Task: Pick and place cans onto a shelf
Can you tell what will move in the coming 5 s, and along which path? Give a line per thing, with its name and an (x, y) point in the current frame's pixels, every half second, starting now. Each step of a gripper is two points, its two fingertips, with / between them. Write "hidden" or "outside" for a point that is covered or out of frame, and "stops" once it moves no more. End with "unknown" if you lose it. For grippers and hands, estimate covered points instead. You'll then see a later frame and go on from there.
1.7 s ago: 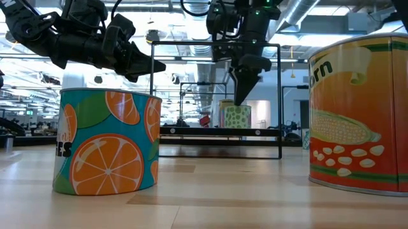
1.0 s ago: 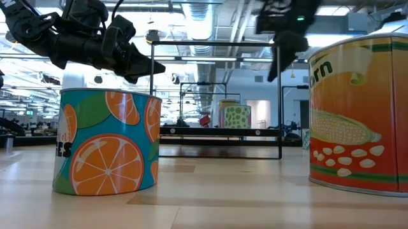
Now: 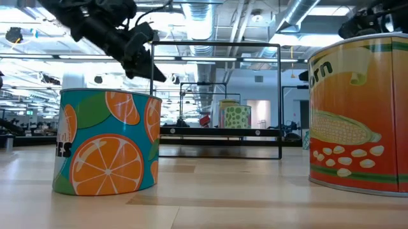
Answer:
red and yellow corn can: hidden hidden hidden hidden hidden hidden (183, 82) (229, 94) (245, 92) (250, 94) (239, 103)
robot's left gripper: (164, 81)/(164, 81) (129, 92)/(131, 92) (121, 108)/(124, 110) (121, 116)/(123, 119) (123, 114)/(123, 114) (134, 83)/(134, 83) (179, 49)/(179, 49) (223, 68)/(223, 68) (238, 67)/(238, 67) (240, 73)/(240, 73) (233, 82)/(233, 82)

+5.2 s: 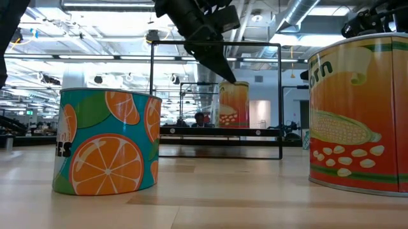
robot's left gripper: (233, 82)/(233, 82) (236, 79)/(236, 79) (235, 80)/(235, 80) (228, 53)/(228, 53) (187, 48)/(187, 48) (164, 57)/(164, 57) stops
robot's right gripper: (301, 80)/(301, 81) (301, 80)/(301, 81) (301, 80)/(301, 81) (302, 80)/(302, 80) (288, 64)/(288, 65) (247, 59)/(247, 59) (222, 91)/(223, 92) (221, 110)/(221, 110) (222, 113)/(223, 113) (226, 115)/(226, 115) (228, 116)/(228, 116)

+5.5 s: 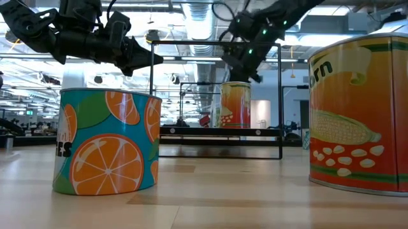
robot's right gripper: (225, 100)/(225, 100) (226, 114)/(226, 114) (229, 116)/(229, 116) (227, 114)/(227, 114) (232, 114)/(232, 114) (231, 116)/(231, 116) (226, 115)/(226, 115) (225, 121)/(226, 121) (222, 122)/(222, 122) (218, 112)/(218, 112) (221, 94)/(221, 94)

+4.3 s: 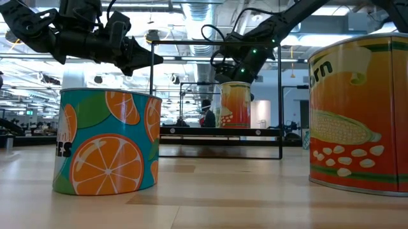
robot's left gripper: (163, 61)/(163, 61) (163, 61)/(163, 61) (163, 61)/(163, 61) (163, 61)/(163, 61) (163, 61)/(163, 61) (163, 60)/(163, 60) (163, 60)/(163, 60) (163, 60)/(163, 60) (163, 60)/(163, 60) (162, 68)/(162, 68) (158, 72)/(158, 72)
robot's right gripper: (220, 119)/(221, 119) (215, 98)/(215, 98) (226, 96)/(226, 96) (227, 101)/(227, 101) (228, 103)/(228, 103) (227, 109)/(227, 109) (226, 107)/(226, 107) (222, 105)/(223, 105) (223, 102)/(223, 102) (231, 77)/(231, 77) (263, 67)/(263, 67)

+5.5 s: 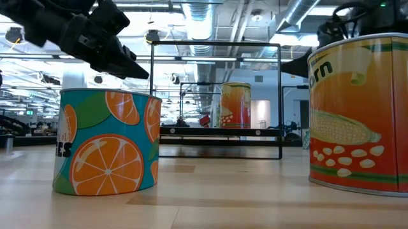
teal oranges can: (106, 141) (106, 141) (106, 141) (106, 141) (105, 141) (102, 136) (99, 141) (98, 137) (164, 2) (177, 45) (190, 89)
robot's left gripper: (147, 76)/(147, 76) (124, 57)/(123, 57) (87, 12)/(85, 11) (89, 49)/(55, 42) (95, 88)/(63, 86) (92, 88)/(60, 87) (75, 100)/(38, 100) (70, 98)/(67, 98) outside (181, 65)/(181, 65) (194, 110)/(194, 110)
robot's right gripper: (279, 72)/(279, 72) (288, 65)/(288, 65) (288, 65)/(288, 66) (288, 61)/(288, 61) (289, 57)/(289, 57) (289, 57)/(289, 57) (289, 57)/(289, 57) (289, 56)/(289, 57) (289, 57)/(289, 57) stops

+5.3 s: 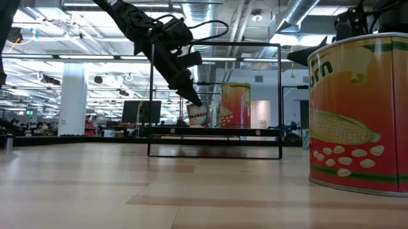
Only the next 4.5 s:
teal oranges can: (198, 114) (203, 118) (202, 119) (202, 120) (202, 120) (202, 120) (203, 120) stops
robot's left gripper: (200, 105)/(200, 105) (204, 111)/(204, 111) (205, 109)/(206, 109) (207, 107)/(208, 107) (199, 91)/(199, 91) (188, 110)/(188, 110) (192, 111)/(192, 111) (195, 100)/(195, 100) (174, 71)/(174, 71) (159, 67)/(159, 67)
robot's right gripper: (288, 61)/(288, 61) (288, 60)/(288, 61) (288, 60)/(288, 61) (288, 60)/(288, 61) (288, 61)/(288, 61) (288, 60)/(288, 61) (289, 59)/(289, 60) (289, 59)/(289, 59) (279, 47)/(278, 47) outside

